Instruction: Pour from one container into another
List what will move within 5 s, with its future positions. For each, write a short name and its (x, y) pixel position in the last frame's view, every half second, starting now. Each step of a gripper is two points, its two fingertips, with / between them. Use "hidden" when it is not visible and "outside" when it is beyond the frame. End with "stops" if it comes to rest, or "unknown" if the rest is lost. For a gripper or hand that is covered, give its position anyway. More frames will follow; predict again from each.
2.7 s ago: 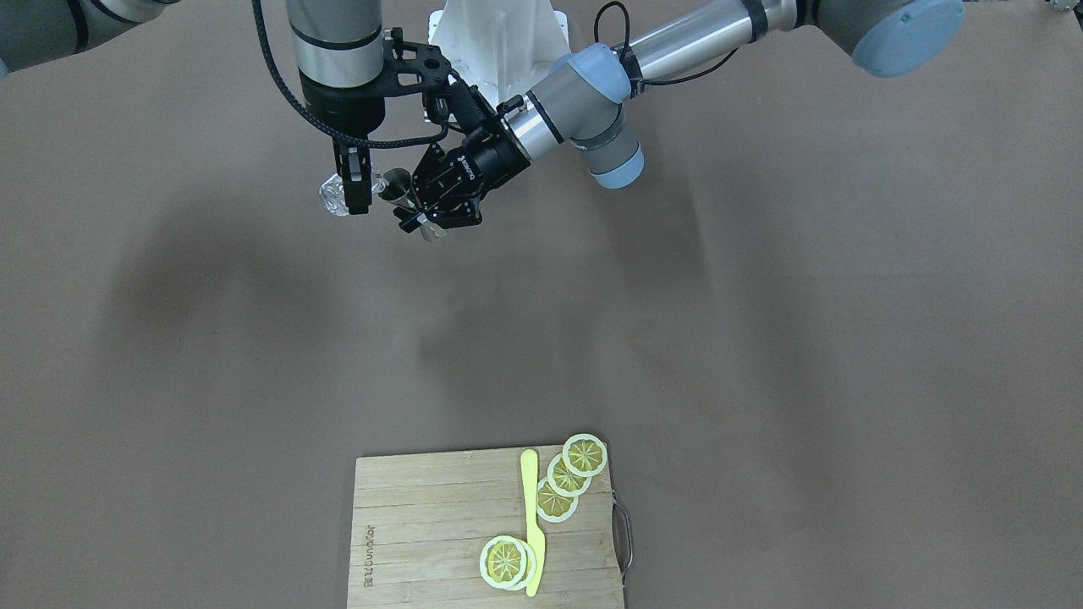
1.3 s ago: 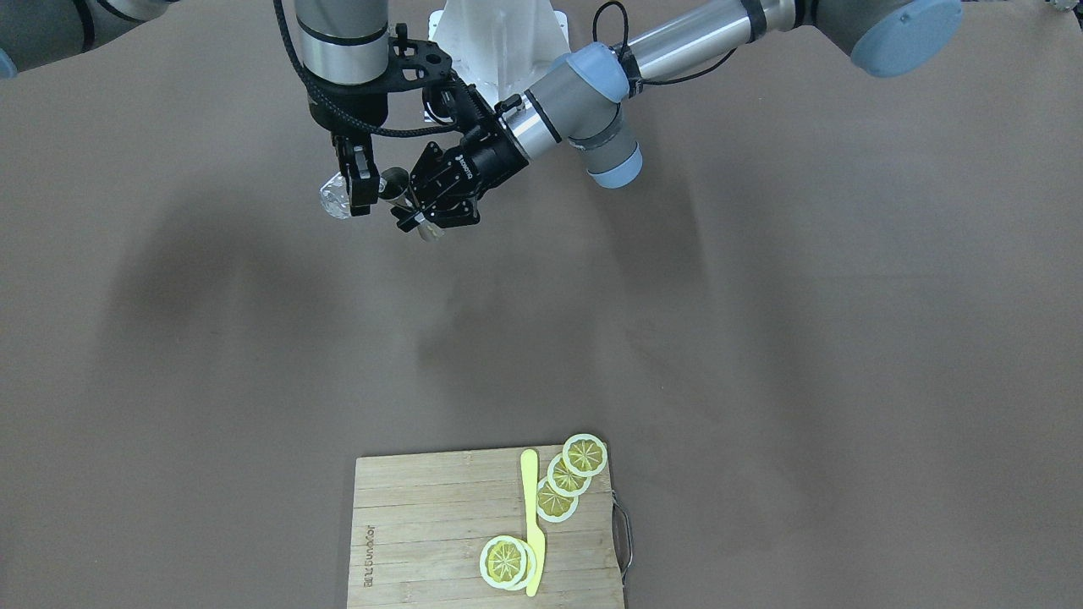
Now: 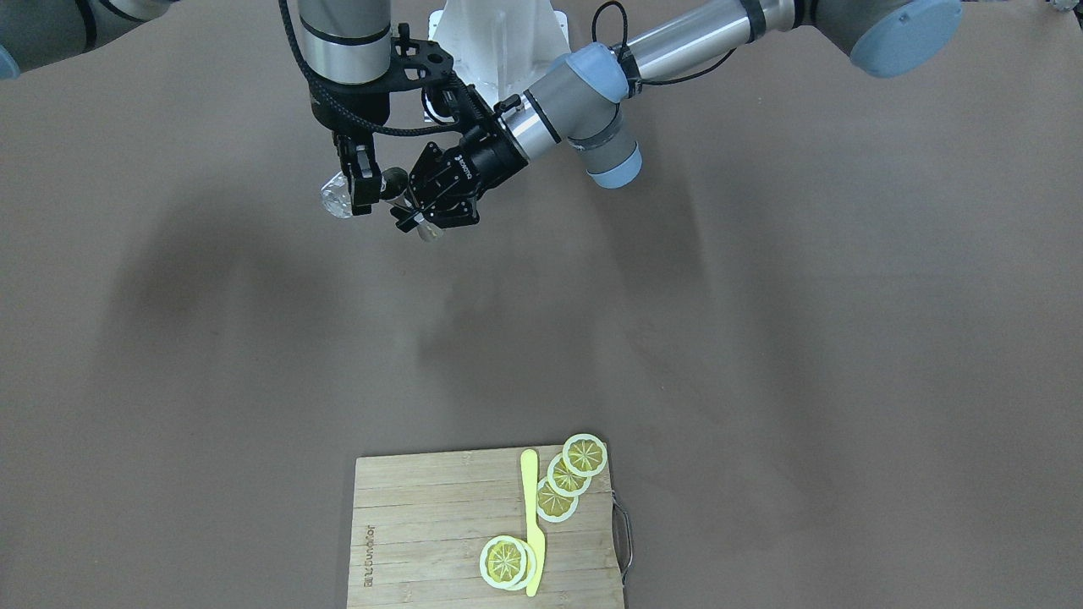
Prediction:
clear glass measuring cup: (352, 193) (352, 192) (353, 189) (356, 183) (352, 174) (344, 163) (329, 162) (230, 184) (116, 210) (25, 267) hidden
steel jigger: (409, 205) (409, 205) (409, 205) (409, 205) (409, 205) (409, 205) (411, 206) (422, 225) (435, 248) (484, 281) (543, 300)
robot's left gripper: (399, 228)/(394, 217) (399, 228)/(394, 217) (399, 228)/(394, 217) (399, 228)/(394, 217) (399, 228)/(394, 217) (400, 228)/(395, 217) (403, 230)/(399, 219) (413, 246)/(408, 235) (428, 276)/(422, 265) (474, 313)/(466, 302) (536, 339)/(526, 328)
robot's right gripper: (353, 186)/(362, 215) (356, 186)/(365, 214) (354, 185)/(363, 213) (357, 179)/(365, 208) (366, 164)/(371, 193) (350, 157)/(352, 189) (327, 158)/(324, 192) (266, 178)/(259, 215) (156, 200)/(142, 242) (45, 250)/(25, 293) outside

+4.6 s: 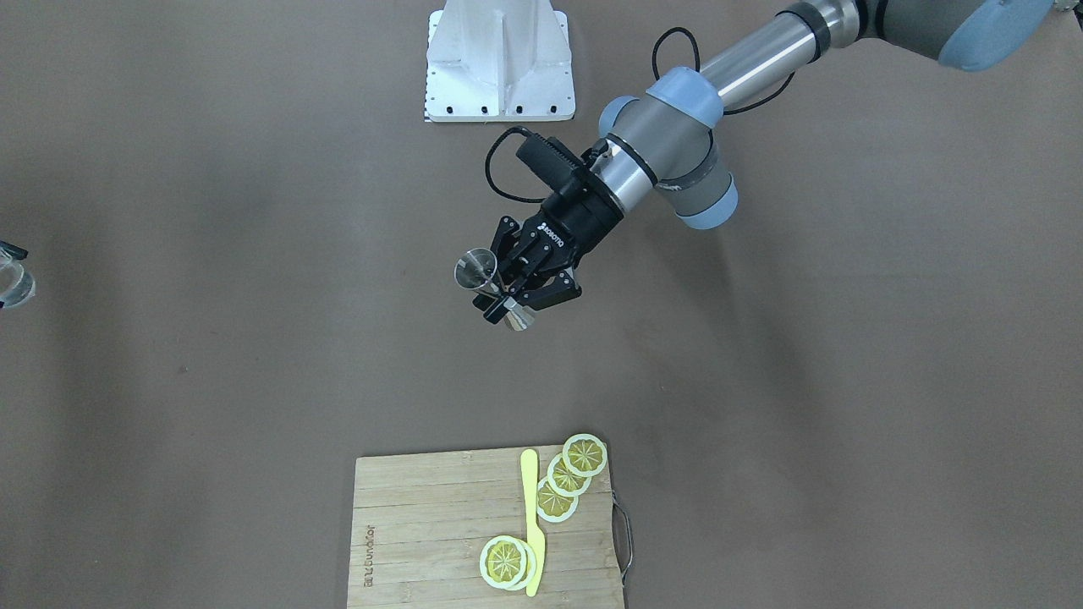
clear glass measuring cup: (5, 281) hidden hidden hidden hidden hidden (30, 370) (45, 347) (61, 325) (78, 314) (99, 329)
steel jigger: (496, 289) (557, 303) (602, 315) (613, 321) (623, 327) (625, 327) (626, 319) (637, 304) (649, 289) (664, 274) (685, 260)
robot's left gripper: (488, 319)/(479, 309) (558, 341)/(546, 330) (613, 349)/(600, 338) (617, 352)/(604, 342) (621, 358)/(609, 348) (625, 361)/(613, 351) (618, 358)/(605, 348) (614, 343)/(602, 333) (624, 337)/(611, 327) (651, 297)/(636, 290) (681, 288)/(665, 283)
robot's right gripper: (28, 259)/(8, 303) outside outside outside outside (20, 380)/outside (72, 364)/(36, 397) (89, 335)/(56, 365) (95, 302)/(65, 330) (107, 319)/(75, 345) (128, 340)/(97, 366)

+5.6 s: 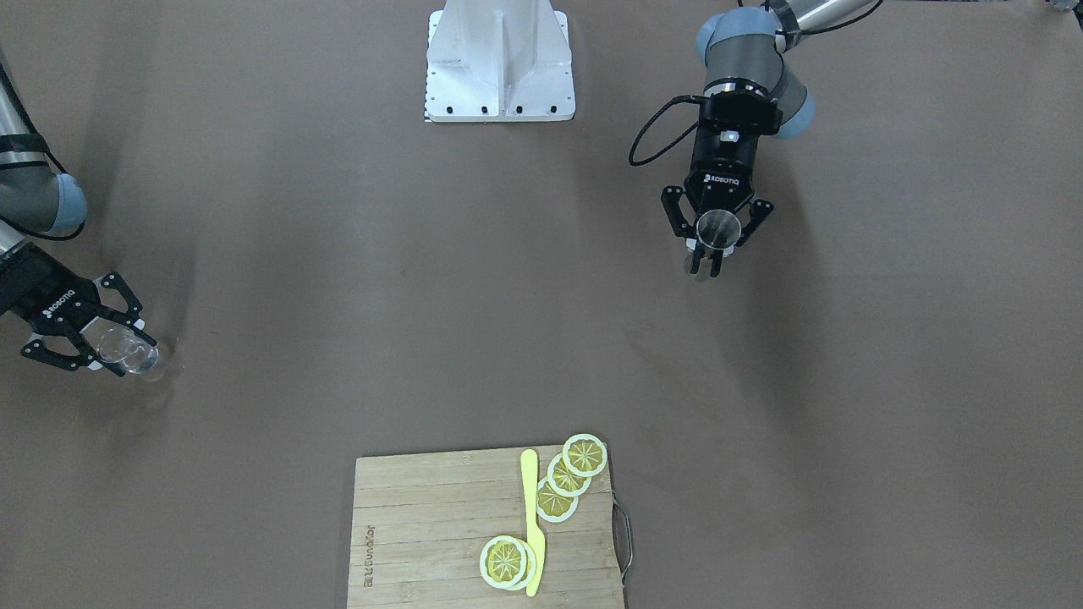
clear glass measuring cup: (124, 347) (128, 354) (131, 358) (133, 360) (131, 365) stops
steel jigger: (711, 244) (714, 254) (715, 268) (716, 283) (714, 287) (711, 290) (709, 290) (707, 288) (704, 288) stops
robot's left gripper: (714, 276)/(698, 274) (720, 284)/(705, 282) (727, 296)/(712, 295) (722, 311)/(708, 311) (710, 321)/(696, 321) (717, 321)/(703, 321) (720, 315)/(706, 316) (716, 314)/(702, 315) (713, 313)/(699, 314) stops
robot's right gripper: (154, 347)/(126, 373) (158, 354)/(130, 379) (157, 363)/(127, 388) (162, 363)/(133, 387) (163, 362)/(134, 386) (169, 345)/(114, 390) (167, 343)/(112, 389) (135, 349)/(75, 396) (74, 354)/(4, 404) (21, 368)/outside outside

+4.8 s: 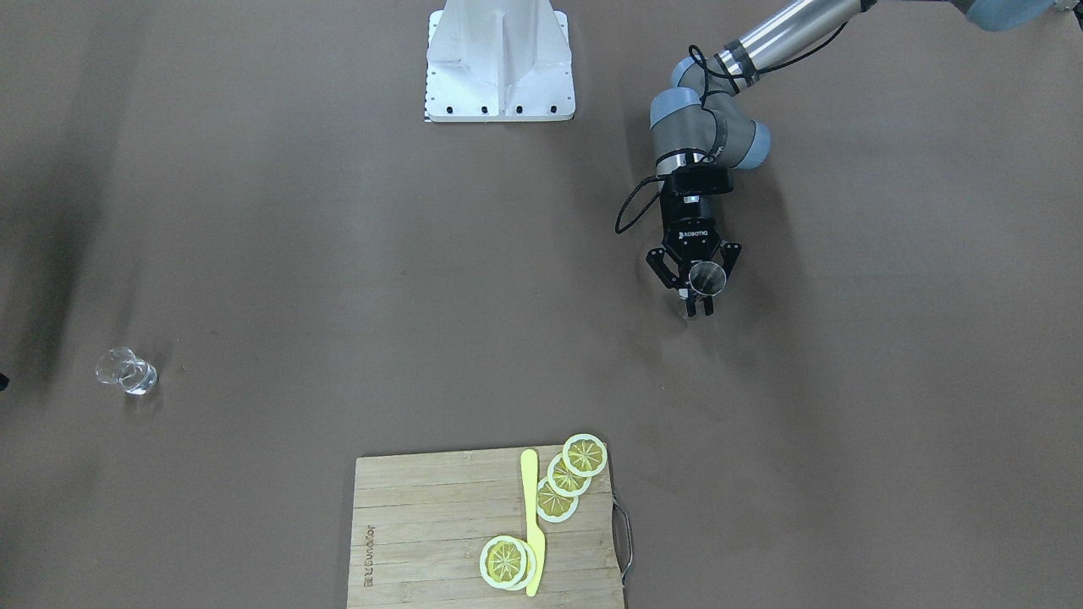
robot's left gripper: (708, 314)/(695, 315) (705, 312)/(692, 313) (703, 311)/(690, 312) (705, 311)/(688, 312) (707, 310)/(686, 312) (714, 307)/(679, 310) (727, 295)/(667, 300) (714, 275)/(655, 278) (715, 243)/(656, 244) (736, 211)/(674, 211) (760, 177)/(693, 178)
robot's right gripper: (5, 387)/outside outside outside outside outside outside outside outside outside stops

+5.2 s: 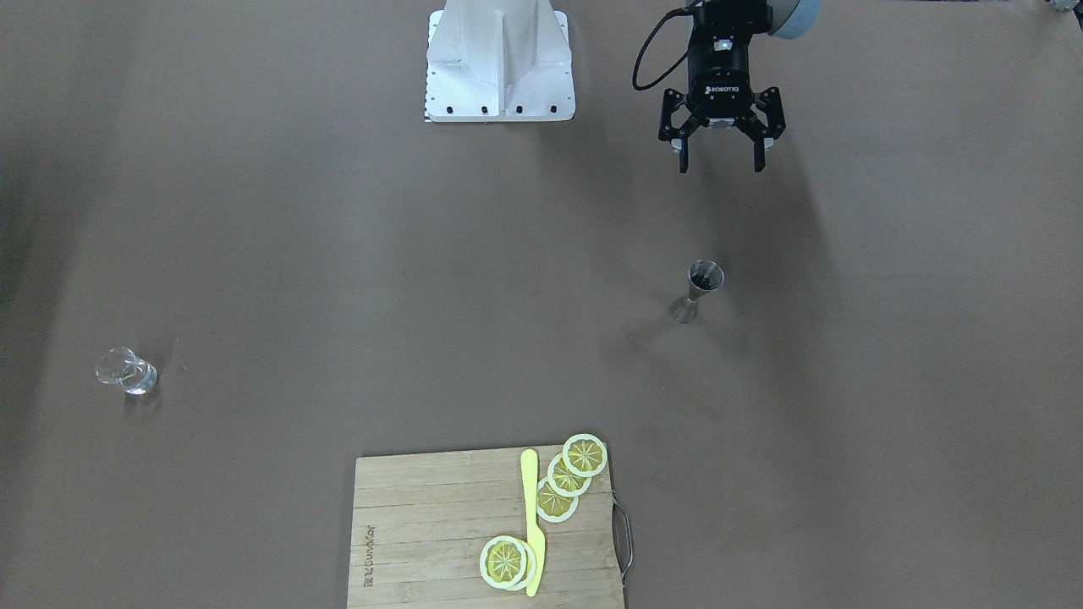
robot's left gripper: (759, 171)/(690, 172) (737, 189)/(663, 184) (751, 242)/(673, 233) (823, 295)/(746, 285) (906, 332)/(834, 314) (951, 307)/(886, 287) (1063, 279)/(1000, 263) outside/(1078, 230) outside outside outside

